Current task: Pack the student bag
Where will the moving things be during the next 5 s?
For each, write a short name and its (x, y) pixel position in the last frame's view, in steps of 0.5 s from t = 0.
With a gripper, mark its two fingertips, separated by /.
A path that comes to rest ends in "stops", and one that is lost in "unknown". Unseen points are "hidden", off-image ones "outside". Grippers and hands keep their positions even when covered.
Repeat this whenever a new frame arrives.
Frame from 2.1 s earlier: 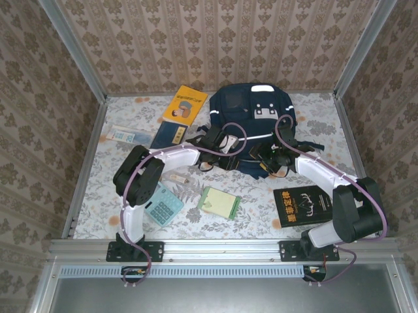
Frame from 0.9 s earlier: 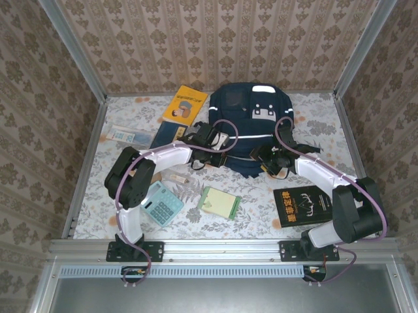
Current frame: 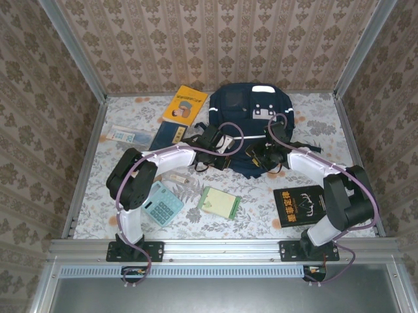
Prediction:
robot's left gripper: (227, 163)/(227, 163) (227, 163)/(227, 163) (229, 164)/(229, 164) (225, 160)/(225, 160) (201, 142)/(201, 142) (216, 154)/(222, 156) (222, 153)/(231, 154) (225, 157)/(235, 159) (230, 160)/(237, 161) (227, 162)/(231, 162) (225, 163)/(229, 163)
robot's right gripper: (248, 153)/(253, 159) (250, 160)/(256, 167) (250, 154)/(255, 161) (259, 157)/(259, 158) (275, 162)/(275, 163) (272, 163)/(272, 163) (271, 163)/(272, 163) (271, 160)/(271, 161) stops

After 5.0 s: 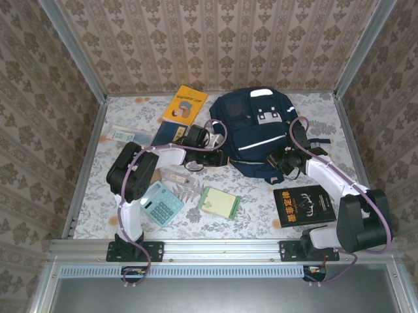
robot's left gripper: (225, 162)/(229, 162) (219, 159)/(227, 158) (224, 158)/(231, 157) (226, 162)/(231, 161) (227, 165)/(231, 165) (225, 164)/(226, 164) (212, 147)/(212, 147) (213, 151)/(215, 151) (221, 161)/(226, 163) (222, 159)/(229, 162) (220, 156)/(220, 156)

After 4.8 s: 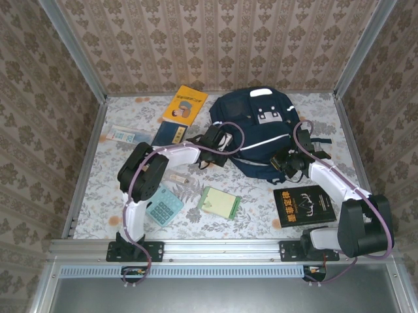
black book with orange title: (304, 206) (304, 206) (304, 206) (304, 206) (304, 206) (304, 206) (303, 205) (280, 199) (270, 198) stops
robot's left gripper: (223, 158)/(223, 158) (213, 144)/(213, 144) (207, 142)/(208, 143) (192, 133)/(202, 133) (209, 140)/(224, 143) (223, 150)/(239, 155) (219, 156)/(234, 161) (217, 161)/(233, 166) (225, 175)/(239, 180) (242, 197)/(256, 206) (238, 207)/(254, 220)
robot's right gripper: (273, 162)/(273, 163) (272, 162)/(272, 162) (268, 158)/(269, 159) (258, 154)/(264, 160) (283, 161)/(299, 175) (317, 180)/(333, 200) (307, 191)/(321, 212) (279, 183)/(290, 203) (271, 177)/(287, 194) (283, 175)/(301, 191) (283, 174)/(299, 188)

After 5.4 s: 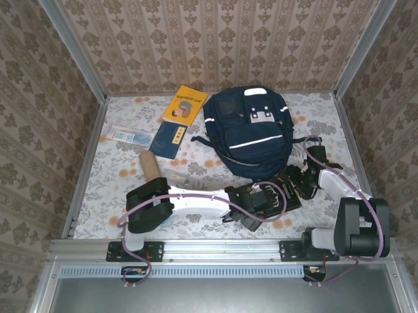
black book with orange title: (270, 197) (260, 194) (252, 192) (251, 192) (251, 192) (251, 192) (251, 192) (250, 191) (247, 190) (243, 189) (239, 188)
robot's left gripper: (237, 205)/(254, 220) (220, 196)/(238, 209) (201, 182)/(221, 190) (206, 192)/(227, 192) (228, 206)/(245, 198) (234, 205)/(248, 195) (234, 204)/(248, 194) (234, 204)/(248, 193) (234, 203)/(247, 194) (232, 201)/(245, 195) (225, 192)/(236, 188)
robot's right gripper: (280, 178)/(295, 192) (273, 186)/(287, 198) (258, 196)/(272, 206) (263, 184)/(280, 190) (257, 181)/(273, 184) (256, 187)/(260, 188) (256, 182)/(265, 184) (260, 179)/(270, 183) (254, 178)/(260, 179) (252, 178)/(257, 180) (249, 182)/(254, 184)

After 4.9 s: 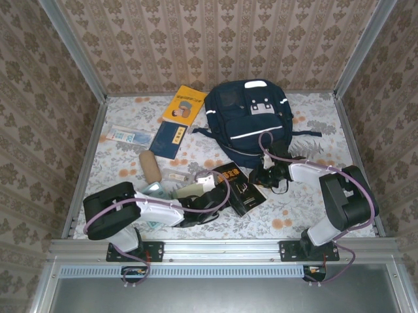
black book with orange title: (239, 188) (240, 188) (233, 177) (210, 154) (222, 143) (225, 137) (227, 136) (230, 136) (283, 141) (299, 155) (305, 160)
robot's left gripper: (224, 194)/(236, 189) (230, 189)/(234, 187) (225, 177)/(227, 176) (202, 155)/(203, 153) (213, 142)/(214, 140) (214, 136)/(215, 135) (210, 137)/(211, 136) (213, 136)/(217, 133) (228, 128)/(237, 128) (249, 145)/(256, 148) (250, 152)/(257, 157)
robot's right gripper: (249, 182)/(254, 183) (249, 183)/(255, 185) (247, 167)/(260, 174) (238, 152)/(248, 160) (227, 138)/(235, 149) (224, 130)/(228, 141) (229, 133)/(230, 138) (237, 135)/(238, 137) (290, 142)/(291, 144) (308, 160)/(310, 163) (307, 160)/(309, 163)

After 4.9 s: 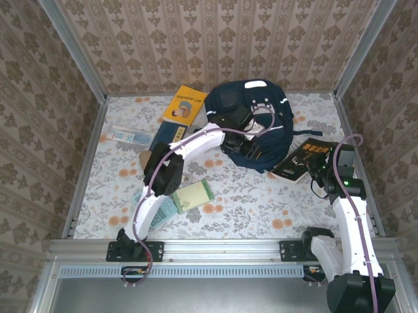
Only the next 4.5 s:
navy backpack: (250, 124) (250, 124) (249, 121) (246, 126) (244, 134) stops
black book with orange title: (305, 160) (304, 160) (301, 161) (298, 161) (312, 162) (312, 164) (311, 165) (303, 162) (282, 150) (266, 140)
robot's left gripper: (250, 151)/(256, 156) (256, 158)/(257, 159) (250, 146)/(250, 146) (245, 152)/(245, 152) (252, 149)/(260, 154) (261, 159)/(268, 165) (263, 163)/(265, 165) (263, 153)/(263, 153) (258, 117)/(258, 117) (260, 100)/(260, 100)
robot's right gripper: (308, 160)/(309, 163) (306, 160)/(308, 163) (304, 162)/(306, 165) (302, 160)/(304, 163) (314, 162)/(316, 165) (315, 163)/(317, 166) (313, 165)/(315, 168) (306, 161)/(308, 164) (289, 148)/(291, 151) (268, 143)/(269, 145)

